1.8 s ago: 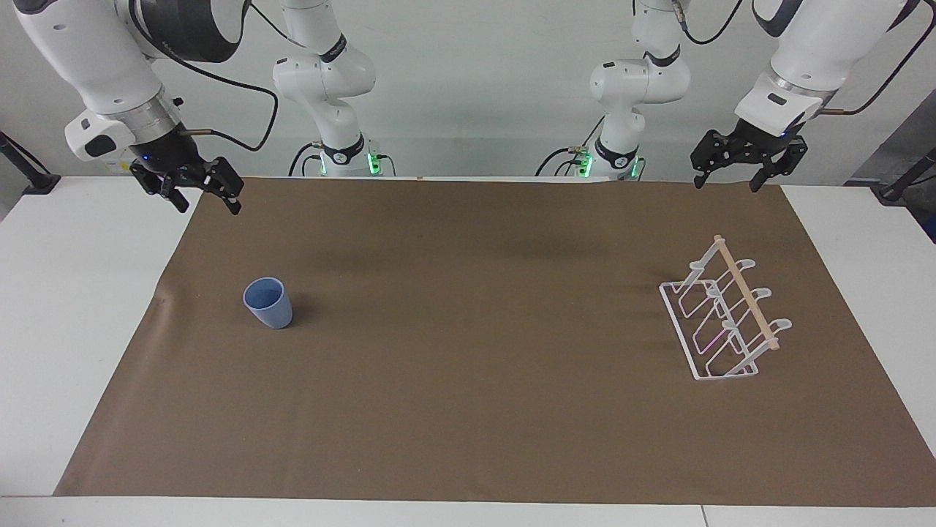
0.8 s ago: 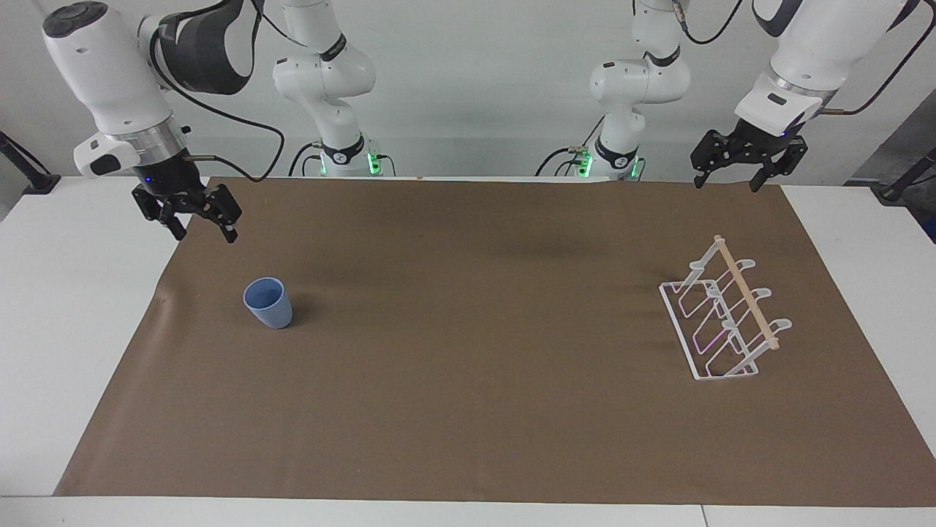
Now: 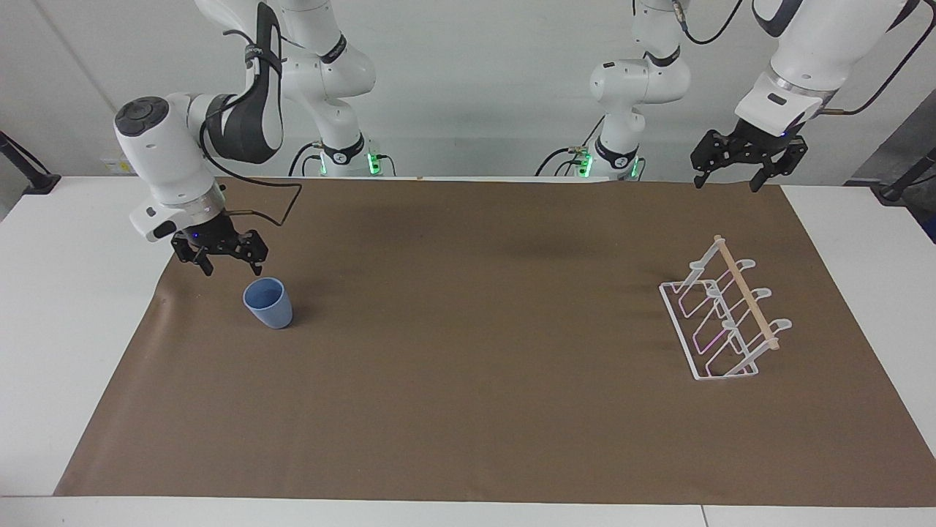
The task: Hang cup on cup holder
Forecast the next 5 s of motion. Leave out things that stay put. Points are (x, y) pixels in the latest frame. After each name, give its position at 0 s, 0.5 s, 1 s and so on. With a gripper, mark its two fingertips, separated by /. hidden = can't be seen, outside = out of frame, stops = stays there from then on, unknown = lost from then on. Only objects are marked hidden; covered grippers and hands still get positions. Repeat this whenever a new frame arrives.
blue cup: (268, 303) (268, 303) (268, 303) (268, 303) (266, 301) (265, 299) (314, 304) (407, 288) (483, 242) (546, 193) (579, 162)
robot's left gripper: (701, 184)/(753, 186) (701, 184)/(753, 186) (701, 184)/(753, 186) (701, 184)/(753, 186) (701, 184)/(753, 186) (714, 184)/(766, 186) (708, 182)/(760, 183) (699, 185)/(747, 188) (672, 191)/(695, 183) (642, 192)/(638, 171) (629, 192)/(613, 166)
robot's right gripper: (211, 272)/(257, 271) (216, 289)/(261, 289) (223, 294)/(266, 293) (225, 294)/(264, 293) (240, 297)/(252, 297) (244, 296)/(247, 296) (295, 303)/(297, 303) (384, 294)/(386, 293) (460, 255)/(461, 253) (527, 206)/(528, 204) (557, 179)/(558, 177)

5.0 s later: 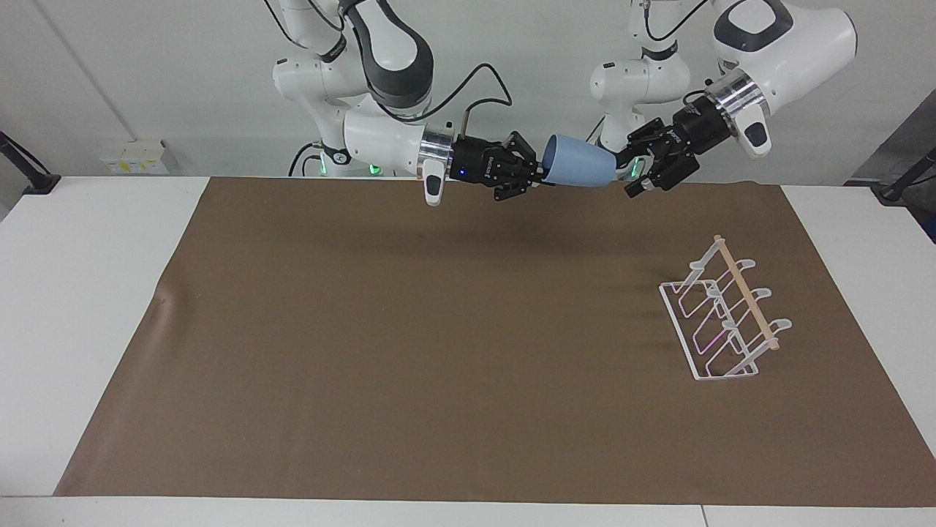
blue cup: (579, 162) (584, 157) (592, 158) (592, 158) (591, 159) (591, 164) (598, 168) (623, 179) (660, 202) (719, 250) (740, 297)
robot's left gripper: (629, 193)/(613, 166) (629, 189)/(611, 161) (636, 189)/(620, 160) (619, 186)/(606, 157) (604, 183)/(595, 158) (603, 183)/(594, 161) (612, 184)/(603, 162) (640, 192)/(634, 172) (665, 206)/(672, 188) (731, 256)/(748, 241) (745, 311)/(769, 295)
robot's right gripper: (556, 180)/(557, 177) (562, 174)/(562, 172) (568, 175)/(569, 172) (569, 175)/(570, 173) (567, 177)/(568, 174) (566, 179)/(567, 176) (548, 203)/(561, 180) (525, 216)/(552, 177) (487, 231)/(523, 192) (405, 238)/(451, 213) (275, 231)/(328, 219)

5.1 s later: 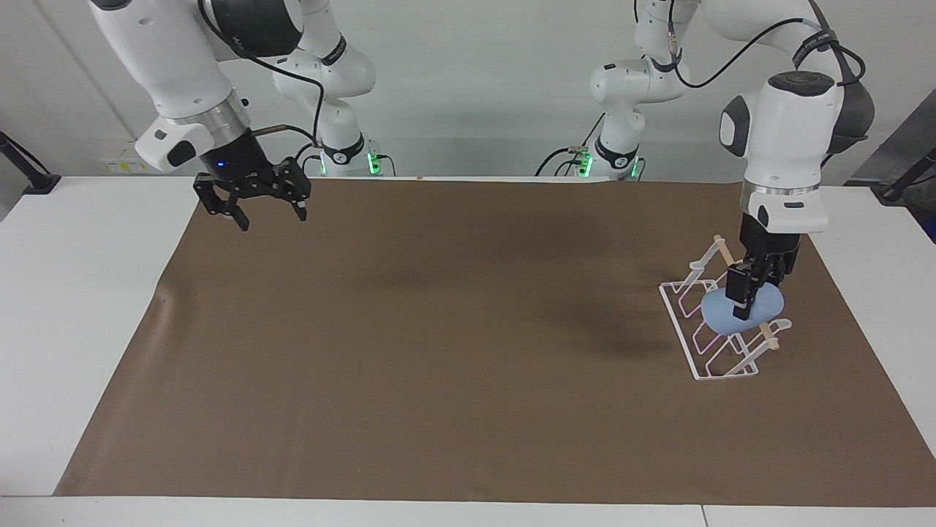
blue cup: (741, 307) (748, 316) (744, 321) (723, 335) (711, 339) stops
robot's left gripper: (745, 317)/(769, 300) (756, 326)/(780, 309) (751, 330)/(775, 314) (734, 333)/(759, 317) (735, 325)/(770, 305) (729, 278)/(773, 264) (728, 214)/(781, 210) (722, 202)/(776, 200) (717, 192)/(769, 192) (733, 188)/(785, 189) (729, 188)/(781, 189)
robot's right gripper: (249, 226)/(302, 216) (204, 197)/(257, 194) (196, 201)/(245, 200) (221, 200)/(271, 197) (210, 198)/(262, 200) (199, 197)/(251, 201) stops

